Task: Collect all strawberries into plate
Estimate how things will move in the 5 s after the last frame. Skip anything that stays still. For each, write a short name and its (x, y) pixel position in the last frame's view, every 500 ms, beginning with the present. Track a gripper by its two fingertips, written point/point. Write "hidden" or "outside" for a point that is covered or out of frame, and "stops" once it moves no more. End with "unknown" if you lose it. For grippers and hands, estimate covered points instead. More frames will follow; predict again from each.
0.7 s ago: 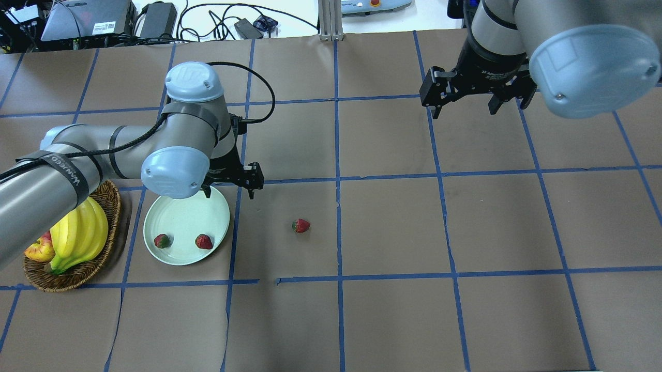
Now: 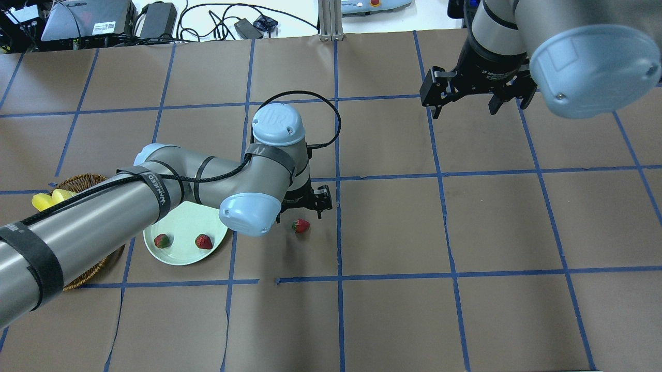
red strawberry: (300, 225) (300, 225) (298, 225) (276, 216) (229, 207) (185, 215) (178, 222) (170, 214) stops
robot's left gripper: (280, 219)/(317, 215) (285, 226)/(319, 223) (289, 227)/(311, 224) (280, 218)/(297, 217) (221, 203)/(238, 204) (179, 220)/(195, 221) (164, 212)/(197, 215) (149, 151)/(192, 154) (166, 105)/(215, 108) (187, 103)/(239, 100) (197, 119)/(247, 114)

